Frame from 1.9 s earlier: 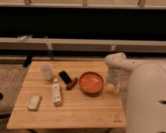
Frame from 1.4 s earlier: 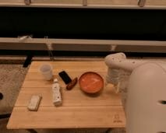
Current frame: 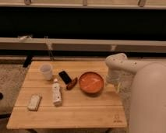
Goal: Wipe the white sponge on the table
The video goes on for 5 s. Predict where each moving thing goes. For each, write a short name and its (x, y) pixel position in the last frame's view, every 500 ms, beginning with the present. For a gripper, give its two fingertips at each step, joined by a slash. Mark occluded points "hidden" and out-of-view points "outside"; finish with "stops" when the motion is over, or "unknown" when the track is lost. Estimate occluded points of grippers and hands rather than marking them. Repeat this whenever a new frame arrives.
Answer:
robot's right gripper: (104, 88)/(118, 93) (100, 90)/(115, 95) (86, 93)/(102, 96) (70, 99)/(86, 98) (67, 100)/(84, 98) (67, 100)/(84, 98) (61, 104)/(78, 99) (50, 109)/(67, 102) (41, 112)/(58, 104) (30, 116)/(48, 107) (21, 118)/(39, 108)

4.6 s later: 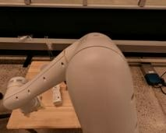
white sponge: (34, 103) (34, 103) (34, 103) (34, 103) hidden hidden hidden hidden hidden hidden (34, 113)
robot's right gripper: (28, 117)/(45, 107) (20, 118)/(37, 108) (18, 113)/(35, 106) (23, 107)/(39, 102) (24, 106)/(40, 102) (24, 106)/(40, 102) (26, 105)/(41, 101) (29, 105)/(40, 102) (35, 104)/(36, 103) (33, 108)/(34, 108) (33, 115)/(34, 114)

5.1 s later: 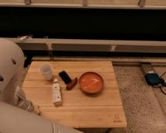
white sponge: (34, 113) (35, 113) (36, 111) (38, 108) (39, 105) (39, 103) (35, 108) (34, 110) (38, 108) (42, 105) (42, 104)
robot's right gripper: (34, 115)/(35, 115) (36, 114)/(38, 114) (39, 112)/(40, 112) (48, 103)/(49, 102) (48, 100)/(49, 100) (42, 103)/(43, 102) (37, 107)/(38, 106) (35, 110)/(36, 110) (40, 109)/(42, 109) (45, 105)/(46, 105) (45, 102)/(46, 102)

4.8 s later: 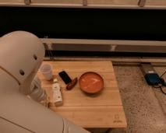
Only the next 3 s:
white sponge: (43, 104) (41, 104) (35, 107) (31, 111) (31, 113) stops
robot's right gripper: (46, 103)/(47, 103) (43, 102)/(44, 102) (36, 104)/(37, 103) (31, 111)/(32, 110) (33, 112)/(34, 111) stops

